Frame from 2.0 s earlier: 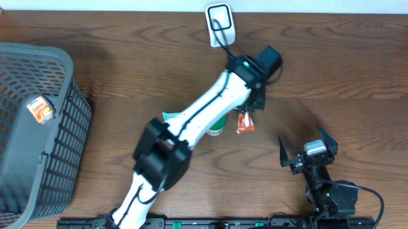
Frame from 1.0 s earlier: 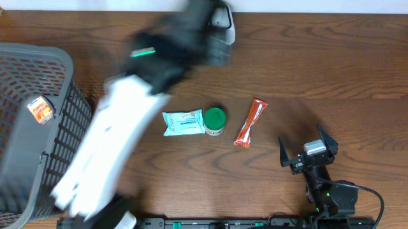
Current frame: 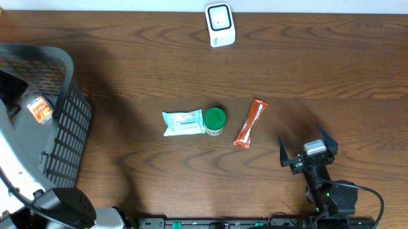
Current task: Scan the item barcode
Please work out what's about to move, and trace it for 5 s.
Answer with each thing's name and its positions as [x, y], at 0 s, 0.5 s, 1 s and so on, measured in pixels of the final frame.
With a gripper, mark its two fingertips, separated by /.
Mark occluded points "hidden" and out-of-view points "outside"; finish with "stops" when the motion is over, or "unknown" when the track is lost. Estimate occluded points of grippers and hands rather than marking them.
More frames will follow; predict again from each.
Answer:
small orange tissue packet: [40, 110] [40, 110] [41, 111] [41, 111] [42, 112] hidden [160, 88] [221, 111] [268, 130] [270, 140] [271, 141]
robot's left gripper: outside/[15, 93] [13, 118]/[36, 92] [29, 120]/[51, 98] [35, 121]/[53, 103] [34, 116]/[45, 105] [34, 91]/[42, 76] [191, 96]/[202, 88] [257, 118]/[267, 113] [265, 137]/[277, 133] [262, 142]/[284, 140] [252, 141]/[274, 139]

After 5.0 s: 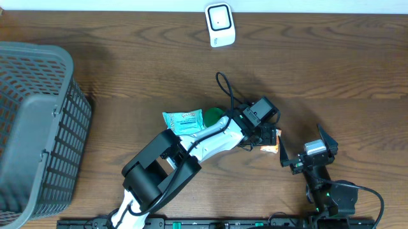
robot's left gripper: [252, 141]/[274, 139] [247, 140]/[258, 139] [247, 140]/[258, 139] [253, 141]/[265, 140] [258, 145]/[259, 145] [277, 144]/[279, 143] [255, 126]/[256, 126] [205, 32]/[213, 31] outside outside outside
robot's right gripper: [280, 136]/[315, 125] [280, 136]/[315, 125] [280, 136]/[315, 125] [280, 136]/[315, 125] [280, 136]/[315, 125] [280, 136]/[315, 125] [280, 136]/[315, 125] [280, 136]/[315, 125] [287, 125]/[319, 118] [271, 96]/[287, 98] [252, 143]/[252, 143]

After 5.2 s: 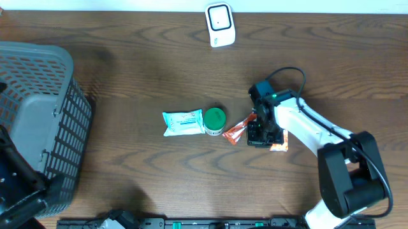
small orange tissue packet: [279, 139] [284, 141] [288, 137] hidden hidden hidden [288, 119] stops
robot's right gripper: [257, 146]/[257, 146] [284, 154]/[284, 154] [292, 132]/[293, 132] [285, 152]/[285, 152] [288, 142]/[288, 142] [286, 131]/[286, 131] [273, 109]/[306, 110] [271, 102]/[304, 102] [278, 114]/[308, 120] [275, 115]/[303, 121] [278, 119]/[296, 123]

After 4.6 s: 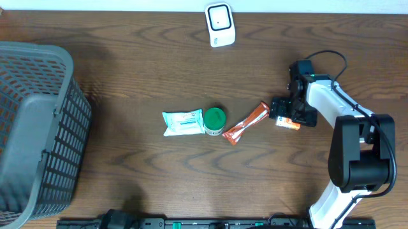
small orange tissue packet: [288, 119] [288, 120] [286, 120] [273, 114] [247, 102] [250, 106] [248, 97] hidden hidden hidden hidden
robot's right gripper: [273, 117]/[301, 123] [278, 119]/[296, 123] [279, 117]/[292, 120] [269, 115]/[277, 119] [242, 103]/[250, 105] [244, 108]/[258, 108] [243, 97]/[257, 96] [251, 22]/[271, 20] outside [211, 5]/[226, 2] [220, 19]/[235, 17]

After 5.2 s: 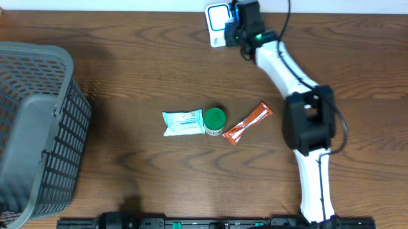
red snack bar: [248, 123] [248, 123] [248, 123] [248, 123] [248, 123] [248, 123] [249, 124] [250, 126] [251, 127] [250, 127] [239, 123]
robot's left gripper: outside outside outside/[2, 159] outside/[13, 163] outside/[27, 175] [10, 205]/[52, 178] [17, 204]/[60, 179] stops
robot's right gripper: [231, 28]/[241, 27] [358, 46]/[368, 49] [402, 112]/outside [396, 72]/outside [267, 90]/[295, 101] [233, 99]/[251, 109] [223, 111]/[240, 122] [222, 114]/[240, 126] [232, 113]/[252, 122] [235, 122]/[252, 130] [237, 130]/[237, 130]

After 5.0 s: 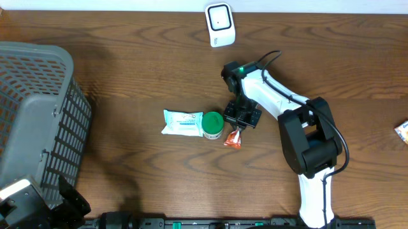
red snack bar: [239, 123] [229, 95] [262, 100] [281, 104] [282, 104] [282, 104] [282, 104] [282, 104] [281, 104] [280, 104] [278, 103]
robot's right gripper: [237, 130]/[237, 130] [230, 101]/[230, 101] [271, 98]/[271, 98] [258, 114]/[286, 113] [275, 123]/[300, 119] [280, 135]/[305, 129] [247, 124]/[279, 131] [263, 117]/[281, 134] [268, 117]/[282, 135] [276, 115]/[286, 135] [281, 103]/[290, 123]

